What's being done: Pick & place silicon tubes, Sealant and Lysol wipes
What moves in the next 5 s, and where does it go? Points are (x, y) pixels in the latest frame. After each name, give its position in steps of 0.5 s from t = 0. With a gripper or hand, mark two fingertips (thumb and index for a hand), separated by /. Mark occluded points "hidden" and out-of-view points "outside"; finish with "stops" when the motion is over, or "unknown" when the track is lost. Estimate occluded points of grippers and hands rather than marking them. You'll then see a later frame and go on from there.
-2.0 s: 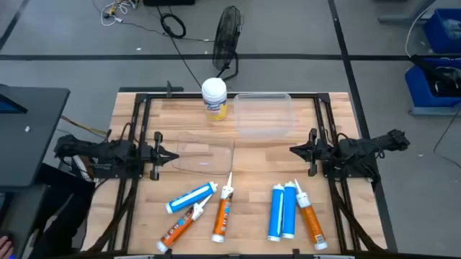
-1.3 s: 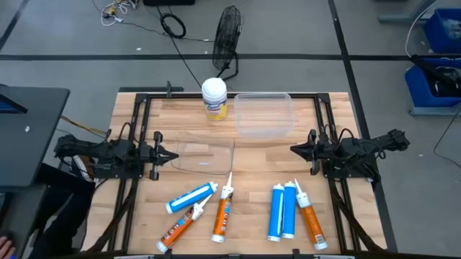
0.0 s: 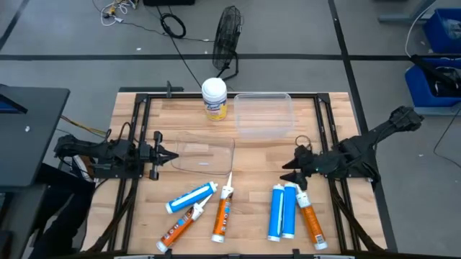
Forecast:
orange sealant tube with white nozzle: (311, 219) (311, 219) (311, 219) (311, 219) (310, 219) (305, 217) (300, 211) (292, 202) (278, 189) (256, 176) (232, 168)
blue silicone tube: (276, 213) (276, 213) (276, 213) (275, 213) (274, 213) (261, 210) (246, 209) (238, 208) stops
blue silicone tube: (289, 210) (289, 210) (289, 210) (289, 210) (287, 210) (278, 210) (270, 210) (264, 210) stops
robot's left gripper: (179, 156)/(179, 157) (179, 156)/(179, 157) (179, 156)/(179, 157) (178, 155)/(178, 156) (178, 155)/(178, 156) (178, 155)/(178, 156) (178, 154)/(178, 155) (178, 152)/(177, 160) (176, 149)/(174, 158) (170, 147)/(167, 157) (172, 145)/(170, 155)
robot's right gripper: (280, 179)/(283, 169) (296, 211)/(307, 201) (304, 226)/(316, 217) (305, 227)/(318, 219) (304, 226)/(315, 219) (303, 223)/(312, 218) (296, 212)/(304, 206) (289, 202)/(296, 196) (273, 188)/(280, 181) (245, 174)/(251, 165) (222, 170)/(227, 160)

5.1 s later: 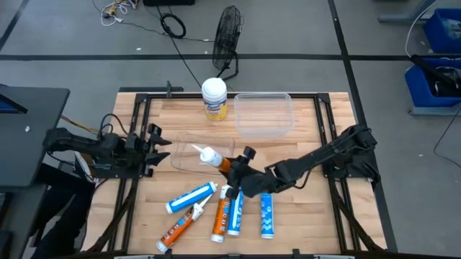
orange sealant tube with white nozzle: (225, 165) (220, 162) (219, 161) (215, 158) (214, 157) (213, 156) (212, 155) (208, 150) (202, 145) (205, 142) (212, 143)
blue silicone tube: (267, 210) (273, 210) (280, 211) (289, 211) (298, 211) (307, 211) (317, 212) (318, 212) (310, 212) (304, 212) (301, 212)
robot's left gripper: (174, 143)/(172, 153) (192, 138)/(191, 149) (193, 139)/(190, 155) (192, 136)/(189, 151) (192, 137)/(190, 147) (191, 140)/(190, 143) (191, 141)/(191, 143) (191, 141)/(191, 142) (197, 136)/(197, 137) (200, 132)/(200, 132) (212, 132)/(212, 133)
robot's right gripper: (219, 169)/(224, 159) (215, 165)/(219, 155) (215, 165)/(218, 155) (212, 163)/(216, 154) (211, 162)/(214, 153) (210, 164)/(213, 154) (210, 164)/(213, 153) (210, 156)/(214, 143) (213, 154)/(217, 141) (219, 157)/(224, 143) (225, 161)/(231, 146)

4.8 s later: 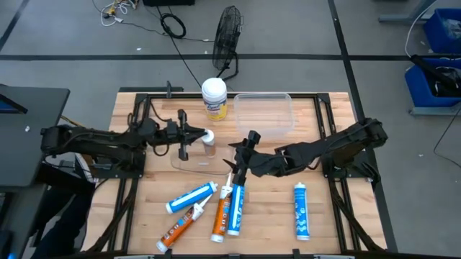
blue silicone tube: (236, 207) (236, 207) (243, 208) (251, 209) (265, 212) (279, 214) (295, 217) (305, 218) stops
blue silicone tube: (301, 212) (301, 212) (306, 212) (310, 212) (316, 212) (315, 212) (312, 212) (317, 212) stops
human hand on the right: outside outside outside outside (426, 135)/(417, 140) (382, 101)/(382, 110) (311, 37)/(316, 42) outside outside outside outside
robot's left gripper: (208, 131)/(208, 132) (217, 132)/(217, 133) (217, 132)/(217, 132) (216, 131)/(216, 131) (211, 133)/(211, 137) (210, 137)/(208, 145) stops
robot's right gripper: (223, 159)/(229, 145) (226, 161)/(231, 147) (227, 162)/(232, 148) (229, 162)/(235, 148) (238, 166)/(244, 155) (244, 155)/(253, 148) (241, 146)/(249, 141) (241, 143)/(248, 140) stops

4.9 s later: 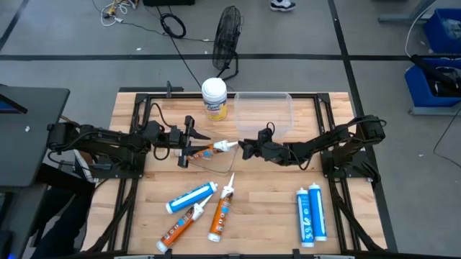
shallow clear plastic tray: (207, 150) (206, 150) (206, 150) (205, 150) (199, 150) (197, 150) (197, 150) (197, 150) (197, 150) (197, 149) (194, 146)
human hand on the right: outside outside outside (432, 19)/(438, 24) (441, 133)/(446, 142) outside outside outside outside outside outside
robot's left gripper: (211, 139)/(210, 147) (211, 138)/(210, 146) (211, 138)/(210, 146) (211, 139)/(211, 147) (203, 135)/(202, 143) stops
robot's right gripper: (239, 141)/(244, 140) (239, 142)/(243, 141) (240, 141)/(242, 140) (238, 138)/(238, 138) (227, 136)/(227, 136) (229, 147)/(230, 146) (230, 143)/(239, 138) (228, 142)/(236, 139) (225, 142)/(232, 139) (225, 139)/(230, 137) (226, 137)/(226, 137)

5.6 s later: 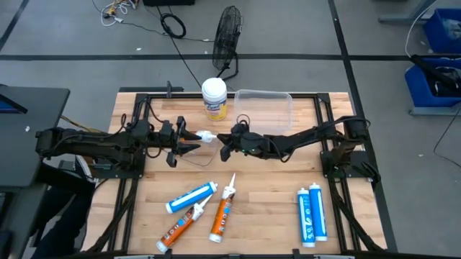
robot's left gripper: (202, 139)/(201, 146) (202, 142)/(200, 150) (193, 150)/(190, 158) (194, 151)/(191, 159) (194, 151)/(191, 159) (192, 151)/(189, 158) (192, 151)/(189, 159) (192, 151)/(189, 159) (193, 160)/(189, 168) (191, 179)/(186, 187) (196, 188)/(192, 196)
robot's right gripper: (218, 136)/(218, 136) (210, 128)/(210, 128) (207, 119)/(207, 119) (203, 125)/(203, 125) (200, 136)/(200, 136) (198, 135)/(198, 135) (195, 135)/(195, 133) (190, 137)/(192, 128) (210, 166)/(211, 153) (237, 193)/(240, 182) (272, 209)/(284, 199)

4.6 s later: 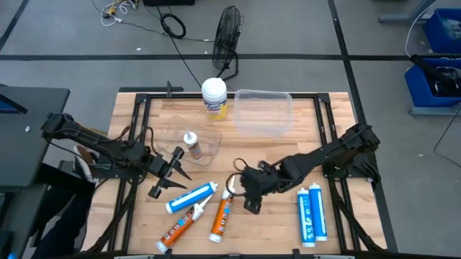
blue silicone tube: (305, 218) (305, 218) (306, 218) (306, 218) (304, 217) (293, 210) (283, 207) stops
robot's left gripper: (192, 181)/(187, 189) (199, 187)/(195, 196) (202, 189)/(198, 197) stops
robot's right gripper: (245, 196)/(249, 185) (276, 213)/(288, 203) (294, 230)/(310, 224) (299, 233)/(314, 228) (300, 232)/(314, 227) (294, 225)/(303, 220) (282, 220)/(291, 215) (276, 216)/(292, 207) (267, 199)/(280, 189) (262, 196)/(273, 185) (259, 196)/(268, 187)

